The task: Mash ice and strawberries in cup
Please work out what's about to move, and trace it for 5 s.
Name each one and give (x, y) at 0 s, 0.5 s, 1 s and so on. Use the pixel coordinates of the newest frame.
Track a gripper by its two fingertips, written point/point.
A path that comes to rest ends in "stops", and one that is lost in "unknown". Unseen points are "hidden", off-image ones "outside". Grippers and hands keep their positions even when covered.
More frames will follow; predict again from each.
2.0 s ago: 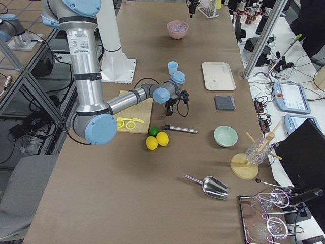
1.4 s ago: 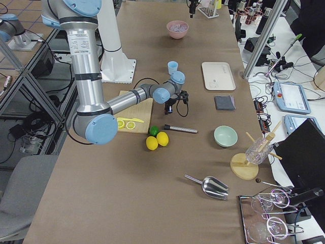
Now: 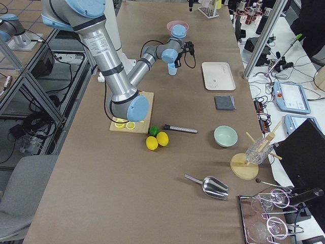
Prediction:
steel muddler with black tip: (181, 129) (181, 129) (181, 129) (181, 129) (181, 129) (181, 129) (181, 129) (181, 129) (181, 129) (180, 130) (184, 121)
robot's left gripper: (191, 9)/(190, 13) (189, 7)/(189, 12) (189, 7)/(188, 12) (189, 7)/(189, 12) (189, 6)/(189, 10) (190, 3)/(190, 8) outside/(191, 4) outside/(192, 1) stops
robot's right gripper: (176, 65)/(177, 69) (175, 58)/(176, 62) (173, 60)/(174, 63) (172, 59)/(174, 65) (178, 61)/(180, 70) (189, 79)/(191, 89) (196, 102)/(198, 113) (194, 119)/(195, 130) (192, 127)/(192, 133) (190, 130)/(191, 135) (195, 122)/(195, 125)

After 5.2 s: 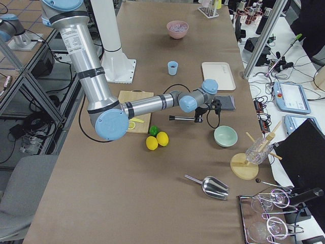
steel muddler with black tip: (185, 118) (183, 89) (181, 63) (181, 58) (180, 53) (179, 53) (178, 55) (177, 57) (177, 57) (178, 55) (179, 54)
robot's right gripper: (198, 114)/(198, 118) (198, 78)/(199, 82) (187, 52)/(188, 55) (185, 40)/(187, 43) (186, 42)/(188, 45) (184, 44)/(186, 46) (182, 45)/(185, 48) (180, 49)/(183, 51) (180, 48)/(182, 50) (182, 40)/(185, 42) (183, 46)/(185, 48)

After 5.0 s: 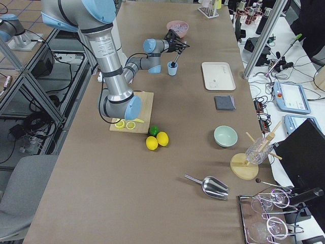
steel muddler with black tip: (179, 54) (178, 56) (179, 56) (184, 51) (189, 58) (193, 71) (191, 94) (186, 113) (182, 124) stops
robot's right gripper: (183, 46)/(185, 48) (182, 49)/(184, 52) (182, 50)/(184, 52) (188, 43)/(190, 45) (197, 46)/(199, 49) (202, 68)/(203, 72) (203, 99)/(203, 103) (196, 120)/(196, 124) (191, 124)/(192, 127) (191, 124)/(192, 129) (196, 117)/(197, 129)

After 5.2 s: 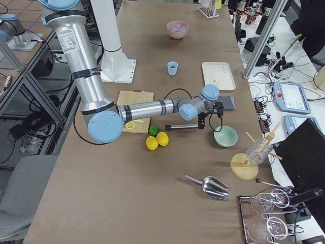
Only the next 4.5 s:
robot's left gripper: outside outside/(190, 1) outside/(191, 0) outside outside outside outside outside stops
robot's right gripper: (198, 115)/(199, 128) (205, 116)/(207, 130) (209, 129)/(212, 144) (193, 151)/(195, 168) (180, 155)/(181, 173) (178, 155)/(179, 174) stops

